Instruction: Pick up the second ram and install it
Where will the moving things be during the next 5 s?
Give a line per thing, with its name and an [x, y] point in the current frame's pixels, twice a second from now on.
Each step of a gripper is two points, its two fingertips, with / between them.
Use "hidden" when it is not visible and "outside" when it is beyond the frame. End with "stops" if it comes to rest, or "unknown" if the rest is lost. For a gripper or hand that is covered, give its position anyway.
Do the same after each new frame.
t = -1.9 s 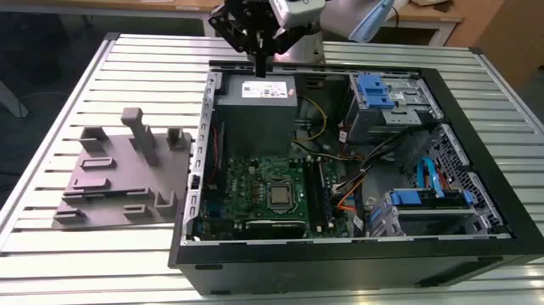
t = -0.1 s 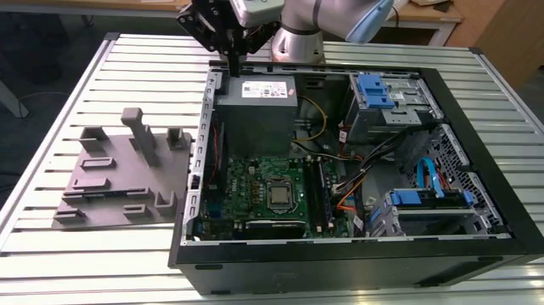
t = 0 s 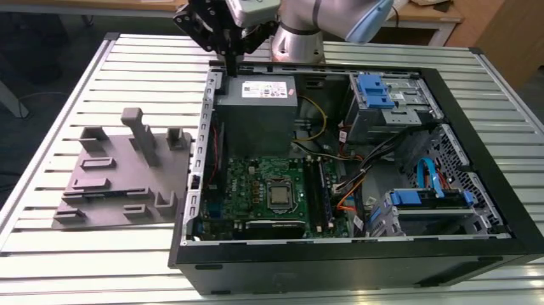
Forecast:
gripper: [235, 73]/[235, 73] [227, 73]/[226, 73] [221, 73]/[220, 73] [211, 73]/[211, 73] [202, 73]/[202, 73] [197, 74]/[196, 74] [192, 74]/[191, 74] [186, 75]/[185, 75] [177, 75]/[176, 75] [170, 76]/[169, 76] [165, 77]/[164, 77]

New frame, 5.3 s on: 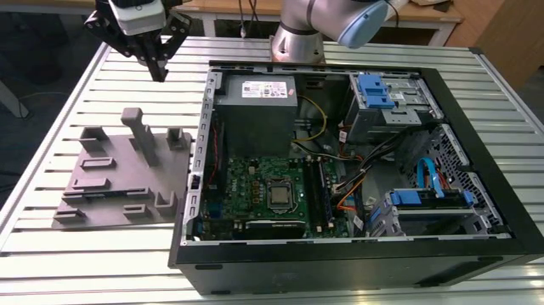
gripper: [162, 78]/[162, 78] [157, 79]/[157, 79] [151, 80]/[151, 80] [143, 84]/[142, 84] [133, 89]/[132, 89] [124, 95]/[124, 95] [114, 102]/[114, 102] [107, 107]/[106, 107] [100, 111]/[99, 111] [95, 116]/[95, 116] [91, 121]/[91, 121]

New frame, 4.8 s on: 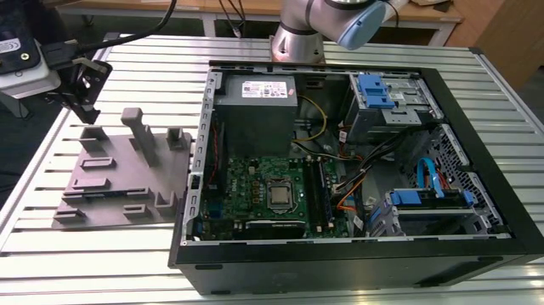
gripper: [93, 119]/[92, 119] [89, 124]/[89, 124] [86, 128]/[86, 128] [85, 133]/[84, 133] [83, 137]/[83, 137] [82, 141]/[82, 141] [81, 144]/[81, 144] [81, 148]/[80, 148] [81, 152]/[81, 152] [83, 155]/[83, 155] [85, 158]/[85, 158]

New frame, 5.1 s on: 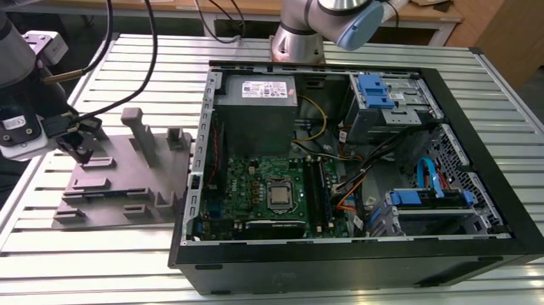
gripper: [85, 159]/[85, 159] [88, 163]/[88, 163] [90, 166]/[89, 166] [91, 169]/[91, 169] [93, 172]/[93, 172] [95, 174]/[94, 174] [96, 177]/[96, 177] [96, 178]/[96, 178] [98, 176]/[98, 176] [107, 176]/[107, 176] [105, 181]/[105, 181]

